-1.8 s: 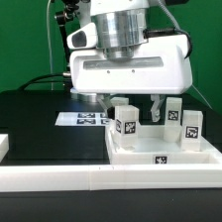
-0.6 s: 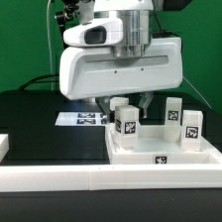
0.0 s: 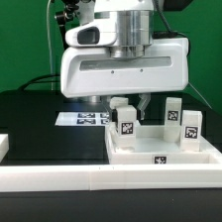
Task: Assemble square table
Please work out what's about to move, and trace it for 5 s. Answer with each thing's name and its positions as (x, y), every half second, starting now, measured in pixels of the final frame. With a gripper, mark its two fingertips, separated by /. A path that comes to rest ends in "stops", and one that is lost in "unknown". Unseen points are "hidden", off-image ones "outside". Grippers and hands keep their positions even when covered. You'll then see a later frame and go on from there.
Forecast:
gripper: (117, 121)/(134, 119) (116, 121)/(133, 121) (116, 120)/(130, 122) (119, 120)/(128, 123) (118, 119)/(131, 124) (114, 119)/(142, 123) (110, 121)/(146, 121) (107, 123)/(146, 120) (109, 123)/(142, 119) (116, 122)/(133, 120) (117, 121)/(134, 121)

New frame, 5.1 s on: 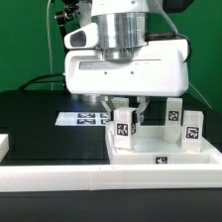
gripper: (118, 121)/(134, 122) (120, 120)/(132, 123) (123, 120)/(131, 123) (120, 119)/(143, 125) (114, 121)/(149, 124) (109, 123)/(148, 122) (109, 125)/(145, 120) (118, 124)/(135, 121) (118, 123)/(135, 122) (117, 123)/(134, 123) (120, 122)/(132, 124)

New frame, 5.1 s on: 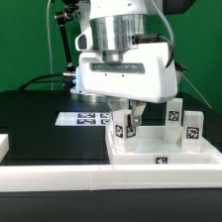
gripper: (120, 122)/(132, 125) (124, 122)/(131, 126) (124, 121)/(134, 127) (117, 122)/(142, 127) (111, 122)/(148, 124) (111, 124)/(151, 122) (112, 124)/(144, 121) (119, 123)/(137, 122) (117, 123)/(134, 123) (117, 123)/(130, 124) (120, 122)/(128, 125)

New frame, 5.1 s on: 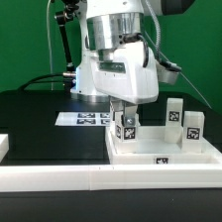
gripper: (121, 122)/(127, 125) (121, 122)/(127, 125) (111, 122)/(138, 126) (107, 124)/(143, 125) (107, 126)/(146, 124) (110, 127)/(141, 123) (117, 126)/(134, 124) (117, 125)/(134, 125) (119, 124)/(133, 126) (124, 124)/(133, 127) (126, 123)/(132, 127)

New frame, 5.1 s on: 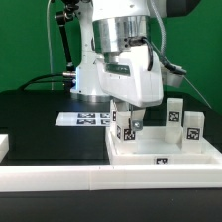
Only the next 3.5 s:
white table leg: (127, 133) (127, 133) (127, 133) (127, 133) (128, 133) (124, 133) (118, 133) (113, 133)
white square tabletop with legs: (157, 144) (157, 144) (157, 144) (157, 144) (157, 144) (156, 145) (152, 146) (149, 147)
gripper: (124, 123)/(134, 128) (119, 123)/(146, 128) (114, 124)/(151, 126) (112, 126)/(151, 125) (110, 127)/(147, 123) (118, 126)/(135, 125) (116, 126)/(134, 125) (105, 124)/(121, 126)

